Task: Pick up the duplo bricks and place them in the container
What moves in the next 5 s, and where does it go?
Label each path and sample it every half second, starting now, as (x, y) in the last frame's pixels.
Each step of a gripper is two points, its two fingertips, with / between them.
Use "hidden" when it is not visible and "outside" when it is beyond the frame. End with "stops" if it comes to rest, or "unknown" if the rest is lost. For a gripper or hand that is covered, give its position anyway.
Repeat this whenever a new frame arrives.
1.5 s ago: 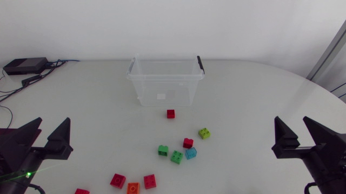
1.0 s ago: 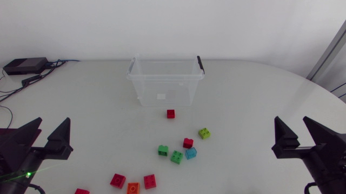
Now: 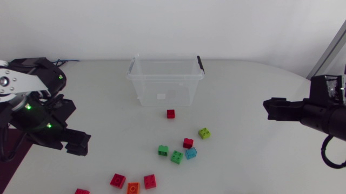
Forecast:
red duplo brick: (82, 193) (81, 193) (80, 193) (79, 193) (100, 115) (131, 63) (145, 83) (147, 98) stops
lime green duplo brick: (204, 133) (204, 133) (204, 133) (204, 133) (204, 133) (204, 133) (204, 133) (205, 132) (205, 131) (205, 128) (202, 104)
red duplo brick: (118, 181) (118, 181) (118, 181) (118, 181) (118, 181) (118, 181) (118, 181) (118, 181) (118, 181) (117, 182) (122, 156)
robot's left gripper: (61, 149)/(86, 156) (66, 182)/(89, 188) outside outside (93, 116)/(102, 117) (131, 57)/(139, 57) (132, 50)/(147, 50) (101, 113)/(119, 120) (111, 164)/(127, 176) (109, 176)/(122, 184) (115, 180)/(122, 185)
robot's right gripper: (260, 106)/(288, 107) (254, 103)/(280, 106) (252, 100)/(278, 103) (248, 101)/(273, 104) (218, 128)/(239, 125) (209, 142)/(226, 131) (201, 142)/(216, 130) (196, 140)/(210, 131) (201, 134)/(207, 131) (201, 131)/(207, 128) (204, 119)/(210, 116)

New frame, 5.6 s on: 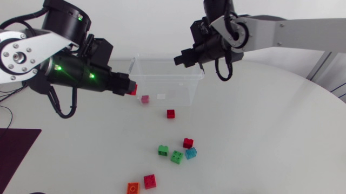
red duplo brick: (131, 89) (147, 62) (151, 84) (158, 96) stops
robot's left gripper: (127, 89)/(135, 91) (143, 57)/(151, 58) (140, 63)/(151, 64) (120, 58)/(139, 62) (111, 84)/(129, 91) (109, 90)/(128, 98) (111, 92)/(130, 100) (112, 92)/(131, 100) (114, 92)/(133, 101) stops
robot's right gripper: (183, 64)/(190, 62) (181, 68)/(199, 62) (219, 121)/(239, 111) (236, 158)/(259, 153) (244, 173)/(268, 174) (243, 185)/(268, 185) outside outside outside outside outside

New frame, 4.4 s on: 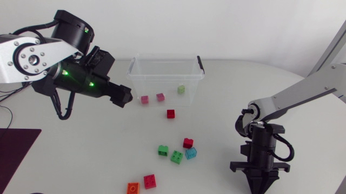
lime green duplo brick: hidden hidden hidden (260, 160) (242, 128) (212, 74) (185, 59) (171, 80) (165, 88) stops
orange duplo brick: (133, 189) (133, 189) (133, 189) (133, 189) (133, 189) (133, 189) (134, 185) (135, 138) (139, 77) (146, 54) (151, 79)
robot's left gripper: (114, 93)/(133, 102) (114, 94)/(133, 103) (117, 94)/(135, 104) (116, 95)/(135, 105) (107, 133)/(119, 155) (129, 173)/outside (131, 176)/outside (127, 156)/(127, 166) (138, 72)/(145, 79) (144, 57)/(151, 59) (137, 53)/(156, 58)
robot's right gripper: outside outside outside outside (230, 123)/(238, 121) (206, 67)/(213, 65) (181, 60)/(187, 59) (175, 56)/(195, 51) (202, 83)/(224, 76) (198, 124)/(217, 114) (187, 140)/(204, 128)

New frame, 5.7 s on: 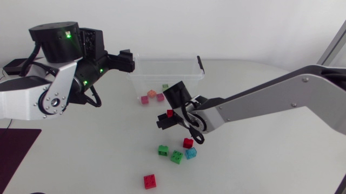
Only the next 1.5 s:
robot's left gripper: (105, 48)/(132, 54) (95, 49)/(123, 54) (87, 47)/(117, 52) (80, 51)/(110, 56)
robot's right gripper: (167, 120)/(186, 113) (160, 121)/(179, 118) (167, 116)/(181, 116) (168, 117)/(176, 116)

